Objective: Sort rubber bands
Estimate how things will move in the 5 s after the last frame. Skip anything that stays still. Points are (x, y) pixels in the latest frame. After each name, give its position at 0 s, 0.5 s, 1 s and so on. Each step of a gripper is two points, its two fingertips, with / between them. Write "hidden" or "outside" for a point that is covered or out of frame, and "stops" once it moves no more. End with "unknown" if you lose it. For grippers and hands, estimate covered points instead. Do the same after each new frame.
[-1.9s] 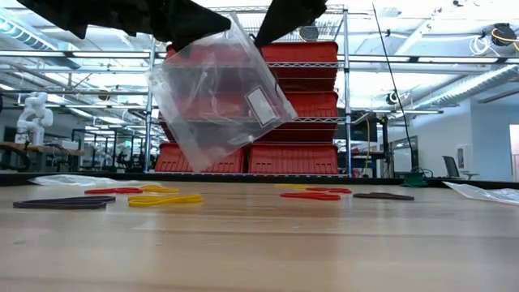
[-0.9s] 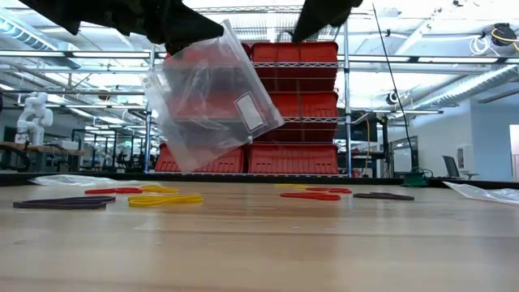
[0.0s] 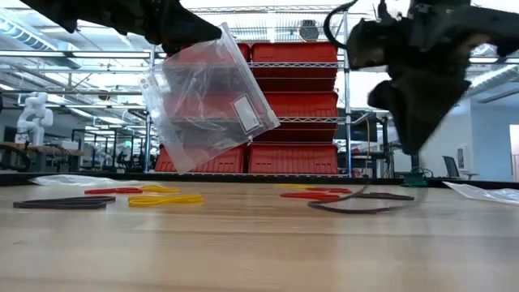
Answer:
black rubber band: (360, 199) (358, 200) (350, 204) (346, 200) (357, 204) (364, 206) (376, 208) (362, 207) (349, 207) (345, 207) (337, 208)
robot's right gripper: (409, 153)/(409, 153) (382, 137)/(382, 137) (374, 206)/(373, 206) (349, 166)/(338, 179) (417, 176)/(398, 190) (412, 193)/(384, 192) (398, 218)/(361, 208) (311, 181)/(295, 177) (406, 192)/(395, 191) (410, 206)/(410, 207) (366, 191)/(366, 191)

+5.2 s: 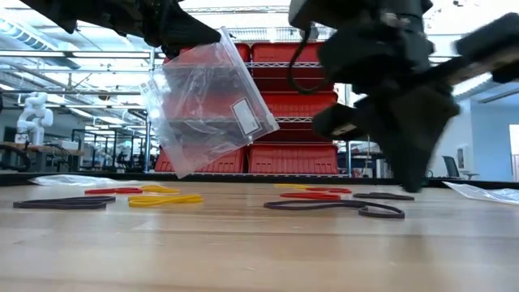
clear plastic zip bag: (207, 101) (207, 101) (206, 102) (206, 102) (205, 102) (204, 102) (201, 102) (198, 103) stops
black rubber band: (337, 208) (337, 208) (325, 208) (309, 206) (303, 202) (297, 197) (293, 200) (287, 200) (286, 199) (284, 197) (281, 191)
robot's right gripper: (413, 191)/(413, 191) (403, 202)/(403, 202) (404, 229)/(404, 229) (313, 210)/(313, 210) (297, 195)/(294, 196) (289, 192)/(280, 190) (291, 202)/(282, 199) (281, 201)/(277, 201) (274, 190)/(272, 191) (281, 219)/(277, 216) (269, 217)/(268, 217)

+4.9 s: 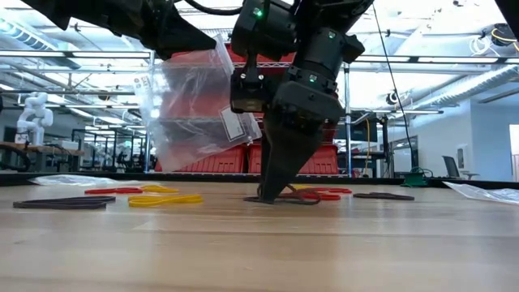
clear plastic zip bag: (196, 104) (197, 106) (199, 104) (212, 87) (232, 55) (241, 42) (242, 43) (241, 41) (240, 38) (240, 39) (241, 43)
black rubber band: (283, 195) (272, 175) (267, 104) (268, 16) hidden hidden (267, 2) (264, 6) (260, 12) (259, 16) (262, 19)
robot's left gripper: (214, 44)/(214, 44) (214, 45)/(214, 45) (214, 40)/(214, 40) (220, 23)/(220, 23) outside outside outside outside outside outside outside
robot's right gripper: (272, 219)/(269, 217) (266, 179)/(266, 179) (265, 76)/(265, 76) outside outside outside outside outside outside stops

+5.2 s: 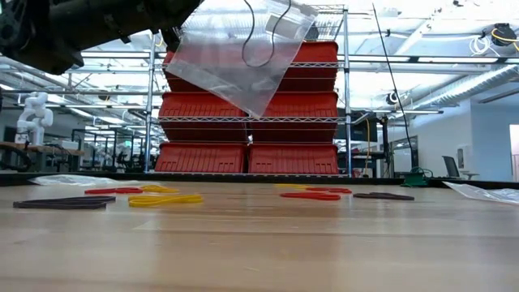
clear plastic zip bag: (242, 45) (237, 48) (234, 49) (239, 49) (241, 49) (241, 50) (241, 52) (241, 54) (241, 55) (239, 55) (234, 57)
black rubber band: (264, 21) (260, 35) (258, 45) (260, 46) (259, 45) (258, 47) (252, 57) (243, 73) (236, 85) (235, 83) (228, 83)
robot's right gripper: outside (245, 2)/(245, 2) (236, 6)/(239, 13) outside outside outside outside outside outside (241, 38)/(241, 38) (236, 18)/(236, 18)

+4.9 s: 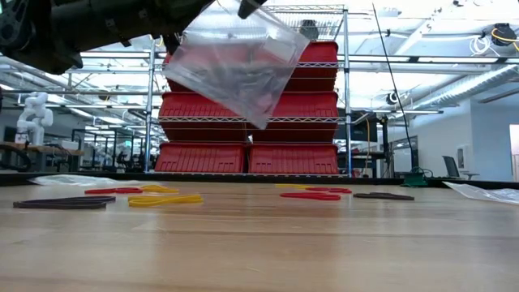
clear plastic zip bag: (238, 55) (217, 67) (242, 79) (208, 79) (217, 70) (246, 68) (251, 79) stops
black rubber band: (235, 82) (201, 89) (233, 113) (187, 89) (202, 89) (240, 103) (248, 120) (246, 120) stops
robot's left gripper: outside outside (239, 12)/(239, 12) (241, 8)/(241, 8) (241, 9)/(241, 9) (241, 9)/(241, 9) (241, 9)/(241, 9) (238, 5)/(238, 5) stops
robot's right gripper: (239, 16)/(239, 16) (231, 53)/(231, 53) (252, 48)/(252, 48) (211, 55)/(218, 63) (215, 45)/(230, 65) outside/(269, 9) (344, 62)/(354, 77) (380, 163)/(390, 157) (384, 212)/(398, 206) (374, 211)/(388, 208) (372, 182)/(380, 187)

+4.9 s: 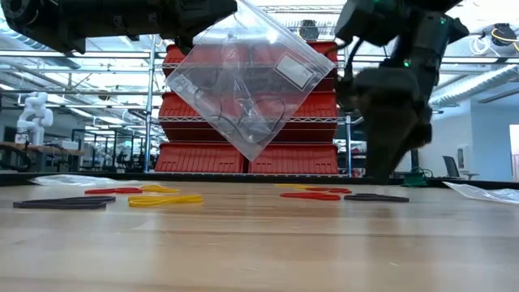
clear plastic zip bag: (248, 78) (248, 79) (248, 79) (248, 79) (248, 79) (263, 71) (255, 75) stops
black rubber band: (243, 119) (243, 120) (243, 120) (243, 120) (243, 120) (264, 106) (253, 116) (249, 120) stops
black rubber band: (376, 198) (375, 198) (373, 197) (375, 196) (379, 162) (341, 26) (350, 22) hidden hidden hidden hidden
robot's right gripper: (369, 179)/(380, 186) (380, 221)/(387, 213) (376, 213)/(381, 209) (380, 204)/(381, 204) (376, 141)/(376, 141) (326, 16)/(326, 16) outside outside outside outside outside

